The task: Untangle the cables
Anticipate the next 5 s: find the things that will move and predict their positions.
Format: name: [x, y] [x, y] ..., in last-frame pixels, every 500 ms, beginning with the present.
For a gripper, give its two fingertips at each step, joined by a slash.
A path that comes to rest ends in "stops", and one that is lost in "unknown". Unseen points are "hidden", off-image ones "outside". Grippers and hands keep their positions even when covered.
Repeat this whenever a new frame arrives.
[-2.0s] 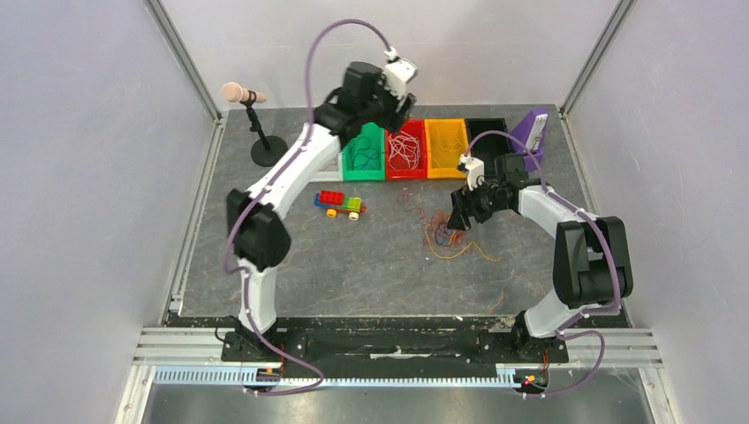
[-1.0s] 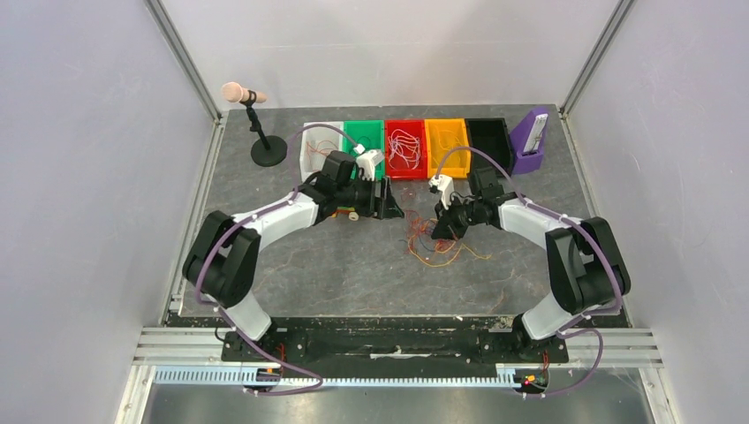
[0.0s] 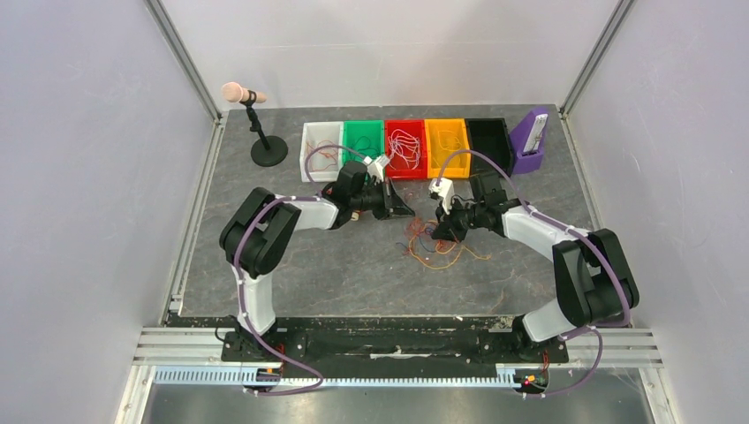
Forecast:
red cable: [418, 217] [409, 202] [393, 164] [348, 87] [348, 57] [376, 128] [390, 149] [393, 152] [394, 153] [396, 155] [401, 162]
yellow cable: [442, 251] [443, 251] [463, 246] [458, 240] stops
orange cable: [427, 235] [429, 235] [440, 239] [445, 240] stops
blue and pink cable tangle: [431, 241] [431, 239] [440, 239] [448, 244] stops
robot's left gripper: [414, 213]/[414, 213] [390, 174]/[390, 174] [373, 133]/[373, 133] [346, 69]/[346, 69] [334, 45]/[334, 45] [372, 117]/[372, 117] [385, 122]/[385, 122] [388, 120]/[388, 120] [389, 118]/[389, 118] [390, 124]/[390, 124] [388, 142]/[388, 142]
robot's right gripper: [432, 235]/[433, 235] [433, 231]/[434, 229] [434, 240]/[440, 231] [438, 244]/[447, 230] [437, 236]/[450, 216] [445, 208]/[458, 175] [414, 180]/[427, 147] [401, 175]/[406, 157] [402, 171]/[404, 164] [404, 169]/[413, 142] [411, 155]/[411, 154]

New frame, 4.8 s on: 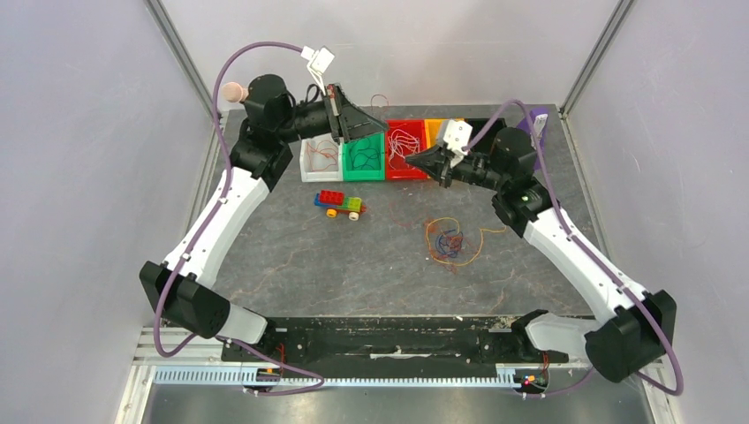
red cable: [397, 157] [411, 173] [454, 150] [481, 139] [488, 137] [489, 137] [489, 139] [488, 140] stops
robot's left gripper: [388, 126]/[388, 126] [416, 183]/[416, 183] [383, 160]/[389, 157] [359, 143]/[368, 146] [358, 149]/[367, 151] [356, 155]/[367, 156] [356, 155]/[367, 157] [357, 157]/[367, 158] [357, 158]/[368, 159] [356, 159]/[369, 162] [360, 169]/[372, 175]
robot's right gripper: [405, 159]/[405, 158] [411, 144]/[411, 143] [451, 112]/[451, 111] [482, 96]/[483, 96] [498, 89]/[498, 89] [492, 88]/[492, 88] [506, 103]/[507, 102] [483, 106]/[484, 105] [478, 132]/[492, 121] [484, 126]/[502, 109] [485, 157]/[496, 146]

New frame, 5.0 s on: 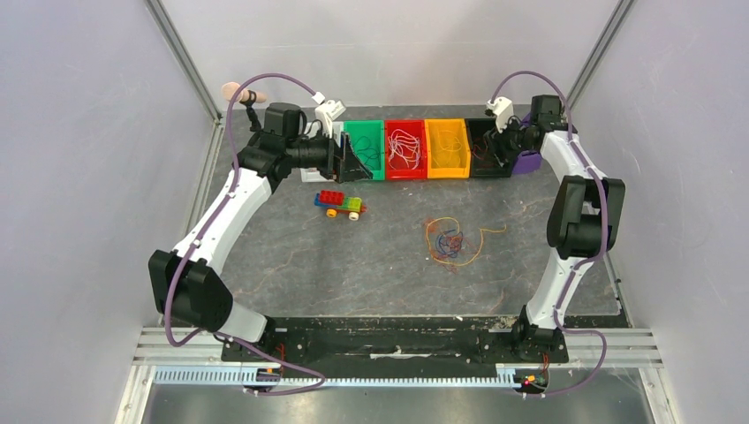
robot's left gripper: [360, 169]/[372, 175] [359, 171]/[371, 177] [358, 172]/[371, 178] [358, 173]/[370, 179] [356, 175]/[369, 180] [356, 175]/[369, 181] [356, 175]/[369, 181] [357, 176]/[370, 181] [393, 189]/[405, 199] [442, 210]/[450, 219] [441, 219]/[441, 219]
robot's right gripper: [485, 158]/[496, 147] [484, 164]/[492, 152] [485, 154]/[492, 142] [483, 164]/[491, 152] [492, 159]/[499, 143] [487, 176]/[491, 161] [488, 162]/[488, 162] [481, 157]/[486, 150] [491, 148]/[510, 127] [475, 212]/[491, 202] [459, 233]/[477, 226]

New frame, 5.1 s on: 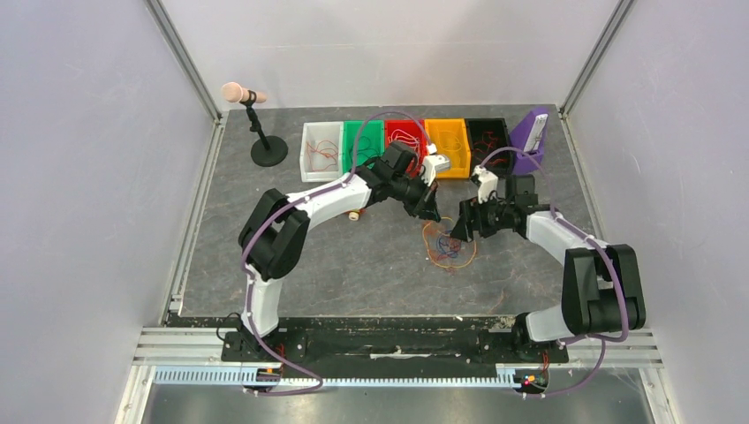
yellow cable: [452, 242] [434, 222] [405, 182] [376, 145] [349, 113] [329, 96] [332, 123] [327, 84] [332, 76] [377, 93] [414, 112]
orange cable: [445, 242] [433, 241] [418, 236] [407, 232] stops
blue and pink cable tangle: [448, 246] [444, 245] [438, 241] stops
robot's left gripper: [440, 220]/[440, 220] [428, 218]/[428, 218] [394, 153]/[394, 153] [352, 83]/[352, 83] [316, 38]/[316, 38] [317, 52]/[317, 52] [316, 80]/[316, 80] [306, 29]/[306, 29] [314, 24]/[314, 24] [368, 32]/[368, 32] [418, 66]/[418, 66]
robot's right gripper: [451, 234]/[469, 227] [447, 235]/[464, 226] [451, 234]/[469, 223] [455, 235]/[471, 222] [454, 241]/[473, 225] [450, 236]/[472, 217] [453, 234]/[476, 216] [453, 230]/[476, 212] [459, 219]/[482, 202] [459, 149]/[476, 133] [411, 124]/[424, 97]

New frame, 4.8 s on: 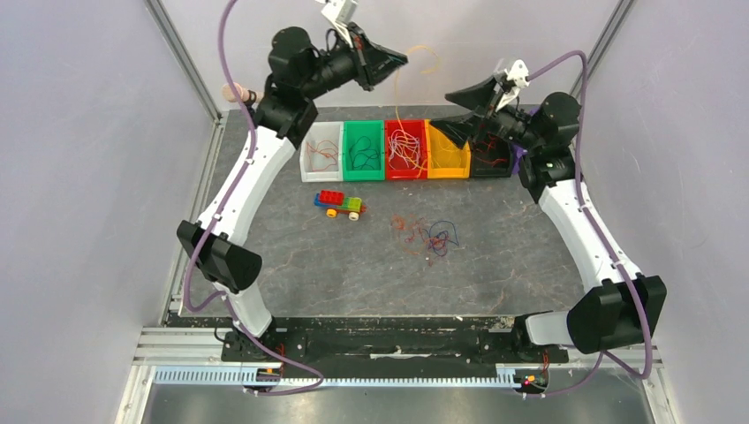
yellow cable: [413, 110] [415, 114] [416, 117] [418, 128] [432, 134] [452, 124] [453, 129] [451, 133] [449, 140] [449, 146] [451, 149]
robot's left gripper: [406, 57]/[406, 57] [417, 65]/[417, 65] [416, 63]/[416, 63] [396, 104]/[396, 104] [430, 151]/[430, 151] [359, 123]/[368, 117] [350, 120]/[361, 117] [351, 123]/[361, 120] [349, 124]/[359, 121] [346, 126]/[356, 123] [344, 133]/[356, 131]
robot's right gripper: [432, 119]/[447, 95] [399, 135]/[407, 120] [399, 133]/[400, 131] [414, 121]/[414, 120] [424, 102]/[424, 102] [464, 82]/[465, 82] [457, 95]/[458, 95] [454, 72]/[455, 72] [450, 83]/[451, 83] [443, 129]/[443, 129] [436, 137]/[454, 132]

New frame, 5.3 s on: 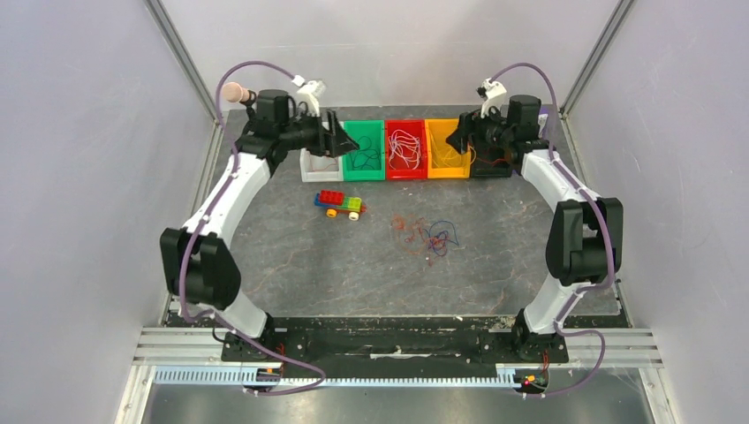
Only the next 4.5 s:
orange cable: [408, 228] [408, 229] [409, 230] [402, 221] [359, 147] [333, 102] [327, 132] [324, 146] stops
blue and pink cable tangle: [438, 239] [438, 239] [438, 240] [439, 240] [446, 242] [452, 245] stops
robot's left gripper: [345, 144]/[360, 147] [395, 199]/[405, 207] [393, 214]/[401, 216] [398, 210]/[398, 210] [344, 110]/[344, 110] [316, 77]/[316, 77] [323, 113]/[323, 113] [316, 138]/[316, 138] [324, 127]/[335, 134] [334, 134]/[344, 142]
robot's right gripper: [447, 140]/[468, 131] [441, 221]/[457, 213] [424, 225]/[438, 215] [430, 223]/[432, 222] [439, 225]/[439, 225] [444, 229]/[444, 228] [439, 232]/[440, 232] stops

